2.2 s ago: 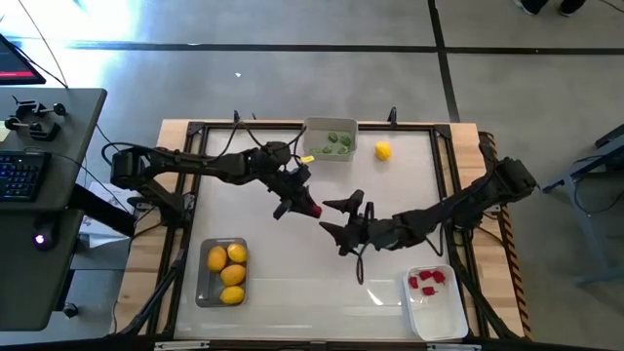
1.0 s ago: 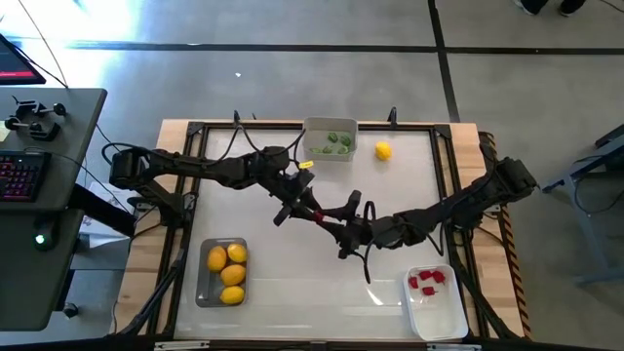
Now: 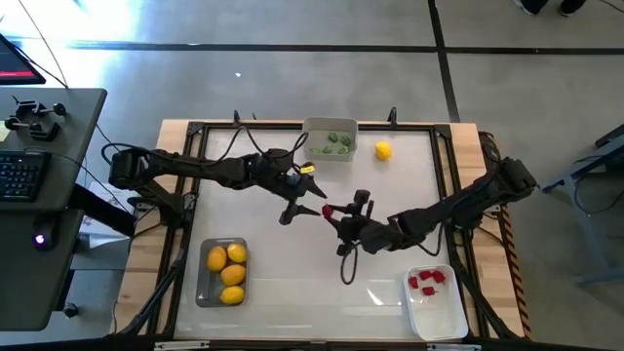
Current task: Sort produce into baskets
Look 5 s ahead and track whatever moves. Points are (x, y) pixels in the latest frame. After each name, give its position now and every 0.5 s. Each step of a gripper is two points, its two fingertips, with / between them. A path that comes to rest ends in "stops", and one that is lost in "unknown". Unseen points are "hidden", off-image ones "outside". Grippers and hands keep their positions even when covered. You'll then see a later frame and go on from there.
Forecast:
red strawberry: (328, 211) hidden hidden hidden hidden hidden (445, 302) stops
robot's left gripper: (326, 198)/(320, 213) (325, 195)/(320, 211) (323, 195)/(319, 211) (324, 192)/(321, 210) (324, 193)/(321, 210) (321, 195)/(318, 208) (303, 205)/(302, 208) (301, 214)/(300, 217) (300, 221)/(299, 223) stops
robot's right gripper: (325, 215)/(328, 207) (352, 238)/(355, 230) (402, 287)/(407, 281) (433, 301)/(440, 298) (437, 295)/(448, 290) (426, 299)/(440, 291) (388, 229)/(396, 223) (373, 182)/(379, 177) (379, 167)/(390, 159) (378, 160)/(391, 152) (374, 157)/(388, 150)

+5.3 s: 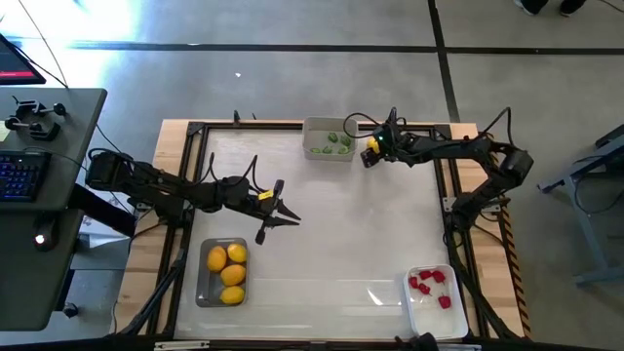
yellow lemon: (375, 145) (375, 145) (373, 145) (357, 179) (341, 213) (327, 241) (324, 248) (322, 252) (322, 254) (322, 253) (315, 253)
robot's left gripper: (300, 221)/(299, 224) (300, 221)/(299, 224) (300, 221)/(299, 224) (300, 220)/(299, 223) (299, 228)/(297, 236) (304, 239)/(299, 256) (319, 245)/(315, 261) (318, 246)/(314, 262) (318, 251)/(314, 266) (317, 254)/(315, 263) (314, 251)/(312, 260)
robot's right gripper: (368, 153)/(382, 147) (369, 152)/(383, 145) (367, 153)/(379, 145) (369, 163)/(376, 158) (346, 211)/(349, 202) (328, 250)/(328, 239) (326, 253)/(325, 243) (324, 259)/(322, 249) (325, 261)/(323, 249) (325, 260)/(323, 248) (324, 258)/(321, 241)

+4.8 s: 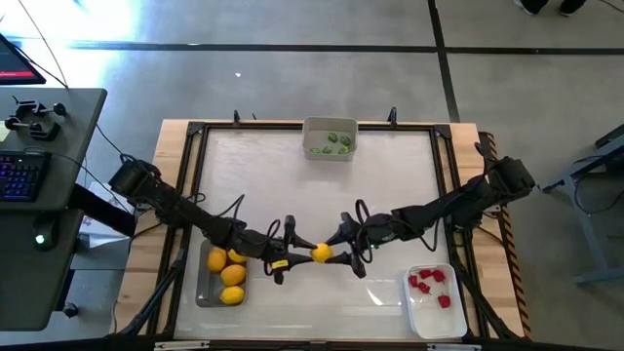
yellow lemon: (322, 253) (306, 255) (296, 256) hidden (212, 287) (212, 291) stops
robot's left gripper: (316, 253)/(313, 261) (307, 254)/(304, 263) (282, 253)/(279, 262) (251, 263)/(247, 272) (213, 274)/(210, 282) (212, 285)/(209, 293) (220, 275)/(217, 289) (263, 257)/(262, 260) (305, 216)/(305, 216) (306, 198)/(306, 198) (305, 188)/(305, 188)
robot's right gripper: (325, 258)/(323, 245) (321, 254)/(317, 235) (314, 233)/(311, 214) (315, 214)/(315, 201) (315, 212)/(315, 203) (316, 212)/(316, 203) (316, 213)/(316, 204) (318, 206)/(318, 198) (329, 194)/(329, 193) (359, 190)/(359, 190) (377, 186)/(377, 186)

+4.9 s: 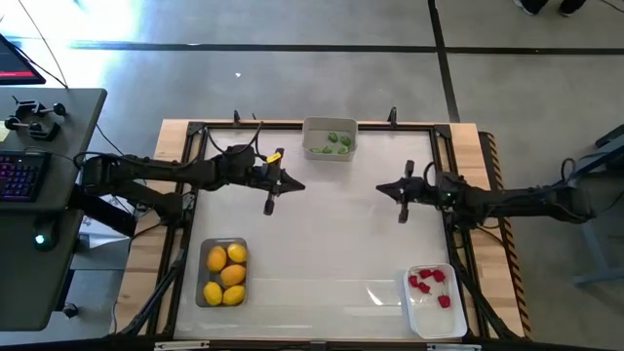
robot's left gripper: (305, 188)/(305, 188) (303, 184)/(303, 184) (288, 179)/(288, 179) (260, 183)/(260, 183) (248, 190)/(248, 190) (244, 182)/(244, 182) stops
robot's right gripper: (375, 187)/(375, 187) (383, 187)/(383, 187) (387, 190)/(387, 190) (391, 185)/(391, 185) (393, 179)/(393, 179) (399, 165)/(399, 165) stops

